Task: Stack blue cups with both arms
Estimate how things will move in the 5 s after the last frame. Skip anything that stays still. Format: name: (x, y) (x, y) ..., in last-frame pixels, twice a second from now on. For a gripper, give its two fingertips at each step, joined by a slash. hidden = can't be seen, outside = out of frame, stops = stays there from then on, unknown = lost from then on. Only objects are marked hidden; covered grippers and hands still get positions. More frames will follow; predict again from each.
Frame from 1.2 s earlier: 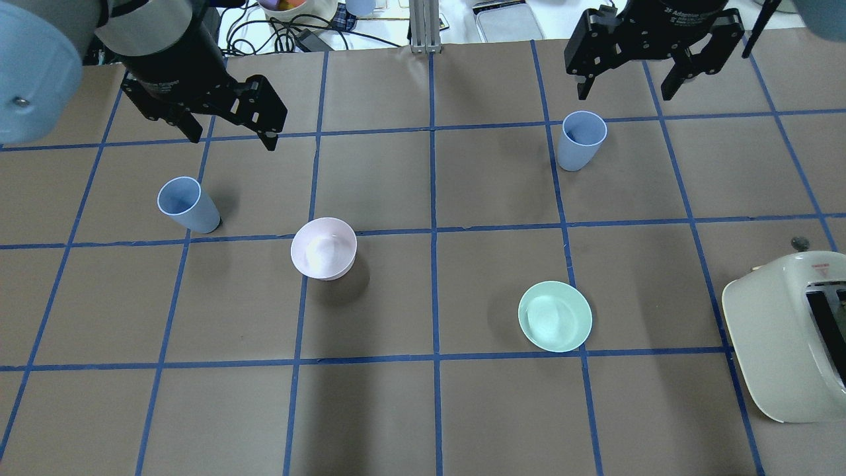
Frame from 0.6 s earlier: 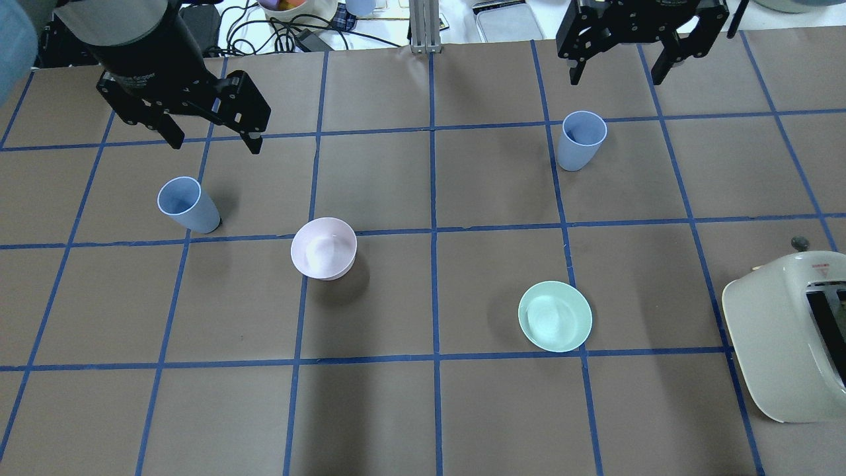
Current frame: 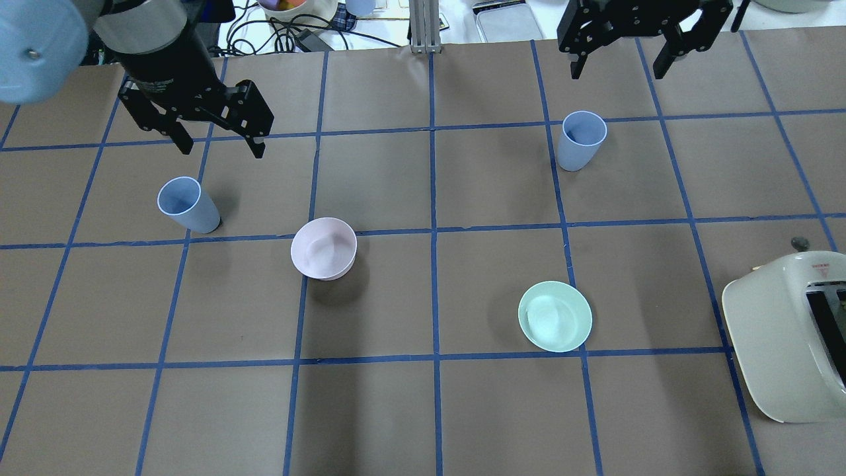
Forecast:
blue cup: (189, 205) (189, 205) (189, 206) (217, 206) (282, 202) (348, 198) (408, 209) (426, 226) stops
robot's left gripper: (193, 149)/(258, 152) (183, 159)/(238, 158) (181, 197)/(225, 193) (203, 202)/(214, 201) (217, 182)/(219, 182) (336, 168)/(338, 167) (434, 198)/(437, 197) (444, 214)/(446, 213) (411, 201)/(446, 193) (298, 181)/(358, 175) (238, 165)/(307, 162)
robot's right gripper: (577, 74)/(653, 74) (578, 71)/(654, 71) (578, 73)/(654, 74) (576, 74)/(652, 75) (576, 74)/(651, 75) (576, 75)/(652, 76) (576, 75)/(652, 76) (576, 76)/(652, 77) (584, 66)/(658, 65) (605, 72)/(666, 70) (604, 100)/(654, 99)

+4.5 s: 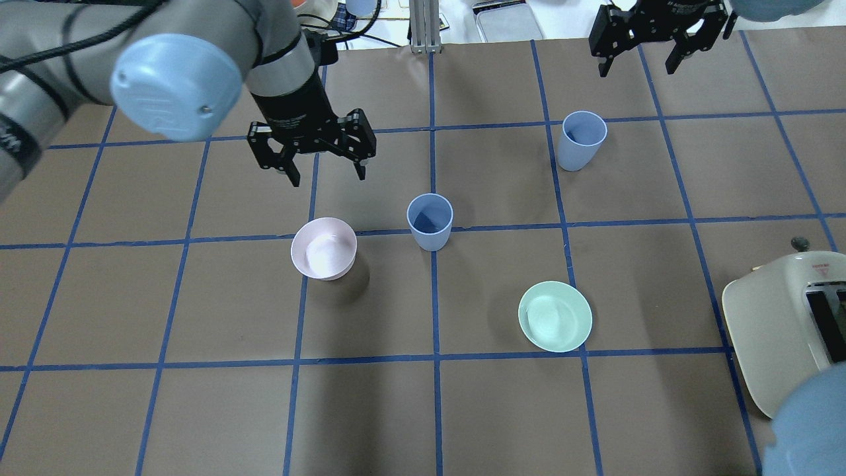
blue cup: (580, 140) (580, 140) (580, 140) (580, 140) (574, 140) (567, 127) (488, 136) (419, 174) (414, 188) (421, 195) (427, 201)
robot's left gripper: (302, 181)/(361, 175) (239, 166)/(308, 163) (221, 147)/(290, 145) (207, 122)/(277, 118) (208, 112)/(278, 108) stops
robot's right gripper: (605, 72)/(666, 69) (604, 99)/(655, 98) (595, 121)/(642, 122) (588, 130)/(632, 132) (590, 137)/(600, 138) (582, 122)/(585, 123) (509, 132)/(512, 132) (437, 174)/(440, 175) (438, 188)/(441, 188) (448, 189)/(451, 189) (450, 195)/(453, 195)

